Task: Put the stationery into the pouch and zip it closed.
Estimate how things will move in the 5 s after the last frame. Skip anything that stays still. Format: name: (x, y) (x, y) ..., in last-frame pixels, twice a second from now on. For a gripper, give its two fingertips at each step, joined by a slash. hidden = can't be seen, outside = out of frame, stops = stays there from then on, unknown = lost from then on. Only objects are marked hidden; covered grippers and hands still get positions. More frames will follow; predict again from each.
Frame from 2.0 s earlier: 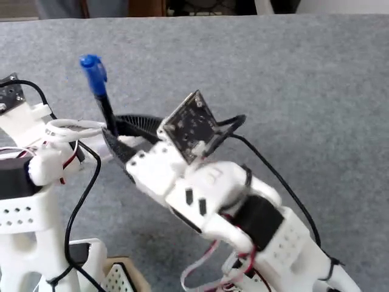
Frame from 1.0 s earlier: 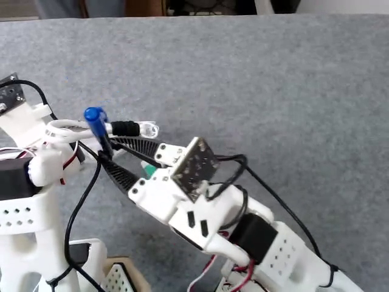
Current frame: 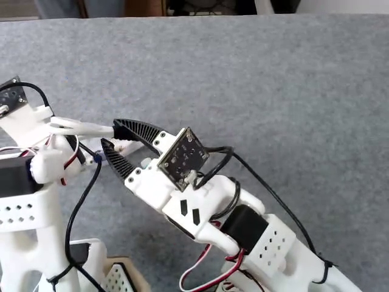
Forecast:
blue-capped marker: (103, 155) (98, 153) (94, 151) (89, 149) (82, 160) (87, 156) (85, 150) hidden hidden hidden hidden
green and white glue stick: (156, 179) (156, 179) (156, 179) (156, 179) (156, 179) hidden hidden hidden hidden (203, 197) (218, 154)
white mesh zipper pouch: (101, 148) (99, 144) (97, 140) (94, 136) (92, 150) (84, 153) (87, 142) (87, 147) (88, 151) (89, 151) (90, 145)
left gripper: (77, 155)/(73, 150) (75, 155)/(72, 150) (74, 155)/(70, 150) (73, 155)/(69, 150) (62, 158)/(58, 153) (54, 159)/(50, 155) stops
right gripper: (101, 139)/(114, 120) (112, 151)/(128, 134) (123, 163)/(142, 148) (134, 176)/(156, 162) (140, 182)/(159, 171) (145, 189)/(159, 178) (148, 188)/(161, 178) (164, 198)/(177, 188) (179, 207)/(192, 198) (195, 194)/(209, 186) (210, 146)/(226, 143)

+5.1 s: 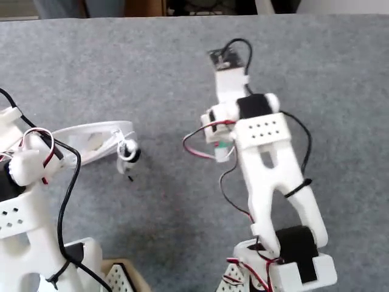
green and white glue stick: (221, 145) (241, 80) (178, 87) (118, 111) (106, 122) (111, 129) (92, 158) (102, 158) (108, 158) (107, 157) (105, 155)
white mesh zipper pouch: (90, 144) (94, 142) (109, 147) (109, 147) (108, 148) (106, 148) (106, 147) (116, 150) (123, 151) (122, 150) (119, 147)
left gripper: (55, 157)/(52, 152) (60, 155)/(57, 150) (76, 153)/(73, 148) (77, 153)/(73, 148) (76, 153)/(72, 148) (74, 153)/(70, 148) (73, 153)/(69, 148) (83, 153)/(79, 148) (89, 153)/(86, 148) (88, 153)/(84, 148) (85, 151)/(81, 146)
right gripper: (213, 137)/(230, 134) (226, 89)/(250, 82) (163, 90)/(188, 81) (102, 114)/(126, 99) (90, 126)/(112, 109) (96, 134)/(117, 118) (98, 133)/(109, 122) (156, 138)/(179, 120) (169, 167)/(192, 147) (162, 180)/(185, 157) (161, 183)/(184, 160)

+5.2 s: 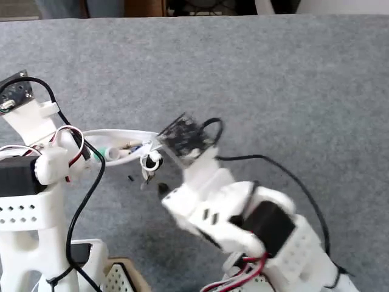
blue-capped marker: (130, 151) (131, 152) (134, 152) (135, 152) (135, 151) (135, 151) (135, 151) (138, 156) (139, 159) hidden hidden
green and white glue stick: (104, 155) (105, 155) (109, 154) (110, 155) (110, 154) (110, 154) (111, 154) (113, 157) (114, 159) (112, 157) (111, 156)
white mesh zipper pouch: (118, 147) (120, 148) (123, 148) (124, 148) (123, 147) (123, 147) (123, 147) (126, 152) (126, 154) (124, 150) (124, 148)
right gripper: (161, 185)/(184, 161) (169, 148)/(191, 138) (171, 149)/(194, 136) (157, 179)/(195, 154) (142, 168)/(179, 147) (152, 162)/(183, 143) (153, 159)/(172, 148) (162, 167)/(176, 155) (166, 170)/(179, 157) (166, 166)/(182, 152) (160, 164)/(177, 149)

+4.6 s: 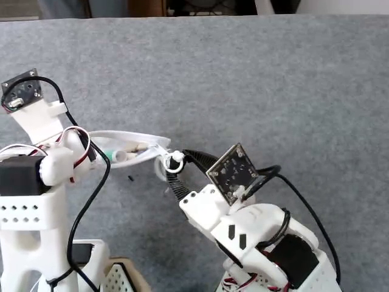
blue-capped marker: hidden hidden hidden hidden hidden (199, 196) (216, 190) hidden hidden hidden hidden
green and white glue stick: (111, 156) (111, 155) (112, 156) (118, 162) hidden hidden hidden hidden hidden hidden hidden
white mesh zipper pouch: (124, 149) (124, 148) (125, 150) (133, 156) (153, 162) (173, 174) (191, 173) (204, 163) (199, 157) (193, 153) (187, 137)
left gripper: (90, 151)/(86, 147) (90, 151)/(86, 147) (90, 151)/(86, 147) (99, 144)/(84, 146) (127, 144)/(81, 155) (140, 149)/(80, 161) (141, 150)/(80, 162) (142, 152)/(80, 162) (153, 171)/(91, 169) (172, 194)/(110, 180) (172, 194)/(109, 179)
right gripper: (166, 165)/(183, 151) (159, 164)/(176, 149) (160, 167)/(176, 152) (174, 169)/(188, 154) (189, 165)/(202, 148) (200, 163)/(213, 145) (219, 150)/(234, 133) (219, 132)/(234, 118) (197, 119)/(210, 105) (179, 115)/(192, 101) (173, 122)/(184, 105)

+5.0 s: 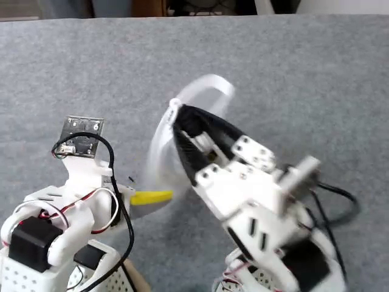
blue-capped marker: hidden (171, 165) (177, 169) hidden hidden hidden (158, 181) (158, 181) (162, 181) (168, 181) hidden
green and white glue stick: hidden hidden hidden hidden hidden hidden hidden hidden hidden (193, 169) (199, 181)
white mesh zipper pouch: (187, 137) (193, 170) (201, 164) (190, 175) (189, 175) (181, 172) (177, 172) (175, 172) (179, 175) (186, 179) (191, 185)
left gripper: (172, 194)/(109, 179) (172, 193)/(108, 178) (170, 193)/(112, 174) (173, 195)/(129, 179) (173, 197)/(131, 181) (163, 177)/(104, 150) (173, 186)/(120, 163) (175, 187)/(126, 169) (162, 175)/(125, 162) (143, 158)/(123, 150) (149, 187)/(114, 164)
right gripper: (173, 122)/(184, 105) (185, 128)/(198, 113) (185, 137)/(198, 123) (181, 164)/(191, 150) (179, 165)/(191, 152) (178, 169)/(190, 155) (178, 179)/(189, 166) (177, 184)/(188, 170) (181, 191)/(192, 178) (188, 203)/(197, 191) (195, 206)/(205, 195)

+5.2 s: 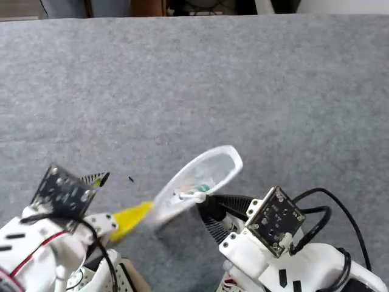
green and white glue stick: (201, 187) (198, 185) (195, 182) (191, 177) (188, 171) (186, 167) (186, 167) (186, 167) (184, 168) hidden hidden
white mesh zipper pouch: (193, 187) (191, 185) (188, 183) (187, 181) (187, 179) (187, 176) (187, 175) (187, 175) (186, 175) (184, 174) (183, 173)
left gripper: (154, 203)/(109, 173) (164, 220)/(119, 182) (174, 237)/(129, 192) (174, 231)/(137, 193) (169, 208)/(145, 188) (164, 197)/(148, 185) (166, 196)/(148, 184) (171, 195)/(150, 180) (176, 195)/(154, 179) (173, 191)/(154, 178) (167, 187)/(152, 178)
right gripper: (198, 206)/(208, 195) (197, 203)/(208, 192) (197, 201)/(208, 189) stops

